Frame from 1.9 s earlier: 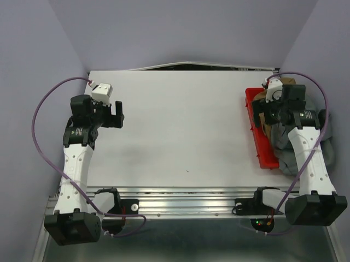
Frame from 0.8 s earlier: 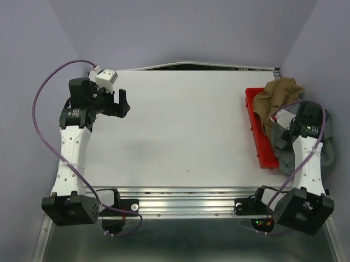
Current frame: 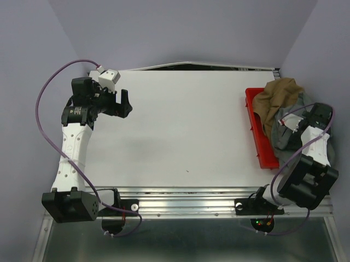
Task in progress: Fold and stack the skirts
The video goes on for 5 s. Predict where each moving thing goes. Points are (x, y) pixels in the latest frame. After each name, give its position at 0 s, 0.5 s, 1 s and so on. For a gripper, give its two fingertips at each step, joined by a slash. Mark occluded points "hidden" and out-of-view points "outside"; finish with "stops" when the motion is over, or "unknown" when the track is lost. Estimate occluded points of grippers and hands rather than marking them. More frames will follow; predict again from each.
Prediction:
grey pleated skirt: (301, 136) (302, 134) (318, 104) (265, 84) (202, 112) (178, 135) (179, 136) (179, 136) (171, 136) (162, 135) (154, 134)
robot's left gripper: (115, 102)/(132, 108) (115, 100)/(132, 106) (113, 98)/(131, 102) (109, 87)/(125, 89) (105, 91)/(122, 93) (142, 119)/(154, 124) (166, 124)/(179, 133) (174, 126)/(184, 133) (160, 123)/(160, 123) (153, 120)/(153, 120) (149, 121)/(149, 121)
robot's right gripper: (315, 144)/(324, 127) (325, 126)/(325, 126) outside (307, 16)/(307, 16) (190, 86)/(190, 86) (199, 103)/(199, 103) (202, 115)/(202, 115) (198, 113)/(198, 113) (198, 120)/(212, 112) (208, 129)/(215, 127) (200, 142)/(205, 141)

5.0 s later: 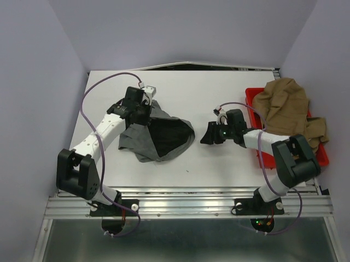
grey pleated skirt: (154, 134) (154, 134) (151, 130) (171, 68) (172, 92) (176, 103) (178, 109) (178, 117) (177, 120) stops
robot's left gripper: (149, 121)/(149, 121) (147, 121)/(147, 121) (142, 115)/(142, 115) (127, 52)/(127, 52) (131, 79)/(131, 79) (131, 81)/(131, 81) (131, 100)/(131, 100) (134, 86)/(134, 86) (115, 70)/(132, 70) (117, 114)/(129, 114) (125, 118)/(134, 118)
robot's right gripper: (200, 141)/(205, 141) (191, 139)/(195, 140) (191, 129)/(191, 129) (206, 40)/(206, 40) (210, 72)/(210, 72) (223, 65)/(223, 65) (233, 84)/(233, 84) (213, 67)/(213, 67) (221, 84)/(236, 76) (214, 97)/(225, 91) (219, 120)/(219, 120)

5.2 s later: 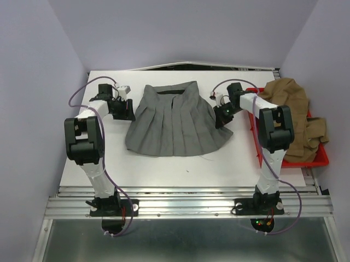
grey pleated skirt: (176, 122) (177, 141) (177, 143) (177, 143) (177, 143) (174, 132) (170, 115) (165, 98) (176, 117) (174, 125) (174, 125)
robot's left gripper: (128, 118)/(136, 119) (134, 137)/(134, 137) (123, 90)/(135, 96) (136, 98)/(146, 100) (150, 103)/(159, 106) (148, 100)/(148, 100) (134, 62)/(134, 62) (125, 76)/(125, 76) (132, 75)/(132, 75) (118, 80)/(134, 81) (123, 118)/(131, 118)
robot's right gripper: (218, 128)/(218, 128) (221, 150)/(224, 148) (211, 111)/(221, 108) (200, 114)/(210, 111) (204, 111)/(204, 110) (204, 108)/(204, 108) (215, 60)/(215, 60) (217, 69)/(217, 69) (211, 76)/(211, 76) (212, 99)/(225, 96) (216, 125)/(222, 123)

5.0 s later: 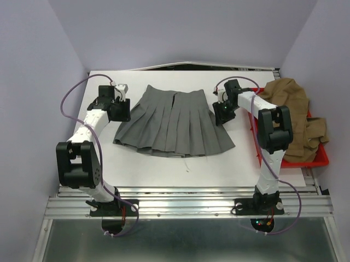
grey pleated skirt: (174, 125) (168, 127) (161, 129) (159, 130) (160, 131) (160, 124) (161, 123) stops
robot's left gripper: (123, 118)/(131, 118) (132, 115)/(132, 115) (131, 88)/(144, 90) (130, 109)/(140, 112) (137, 119)/(142, 120) (134, 98)/(146, 102) (122, 130)/(130, 145) (129, 152)/(132, 166) (128, 152)/(128, 152) (125, 152)/(125, 152) (128, 158)/(128, 158)
robot's right gripper: (216, 125)/(222, 123) (208, 146)/(208, 146) (173, 146)/(179, 141) (186, 117)/(191, 113) (193, 135)/(197, 132) (190, 136)/(197, 132) (194, 155)/(198, 142) (199, 156)/(201, 145) (200, 148)/(200, 148) stops

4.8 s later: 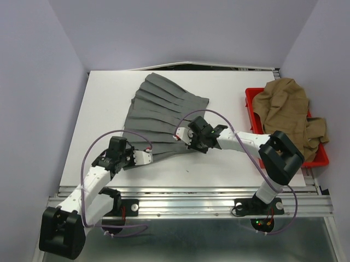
grey pleated skirt: (161, 121) (162, 119) (156, 129) (156, 132) (159, 128) (161, 122) (162, 123) (164, 121) stops
robot's left gripper: (127, 156)/(127, 156) (121, 138)/(121, 138) (113, 131)/(113, 131) (123, 101)/(123, 101) (141, 90)/(141, 90) (144, 80)/(144, 80) (145, 89)/(151, 94) (132, 79)/(143, 86) (137, 121)/(143, 125) (135, 135)/(138, 136) (130, 100)/(136, 103)
robot's right gripper: (199, 148)/(199, 148) (197, 149)/(197, 149) (193, 160)/(193, 160) (195, 146)/(195, 146) (199, 140)/(199, 140) (203, 127)/(203, 127) (204, 132)/(204, 132) (204, 127)/(206, 126) (200, 116)/(207, 115) (202, 126)/(204, 127) (189, 144)/(191, 146)

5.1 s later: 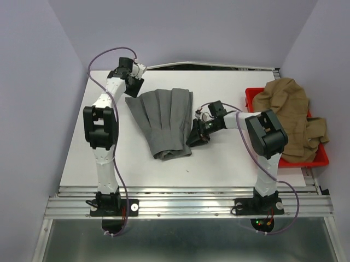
robot's left gripper: (128, 92)/(136, 96) (165, 109)/(178, 117) (180, 142)/(191, 149) (178, 147)/(185, 152) (183, 148)/(183, 148) (188, 152)/(188, 152) (184, 149)/(189, 152) (183, 150)/(190, 155) (185, 152)/(191, 157) (168, 124)/(177, 137) (163, 147)/(168, 162)
robot's right gripper: (186, 143)/(190, 146) (189, 138)/(194, 141) (186, 144)/(190, 146) (187, 146)/(188, 147) (187, 147)/(187, 147) (186, 148)/(186, 148) (190, 143)/(193, 145) (191, 109)/(193, 111) (178, 110)/(180, 112) (178, 110)/(182, 113) (167, 116)/(170, 117)

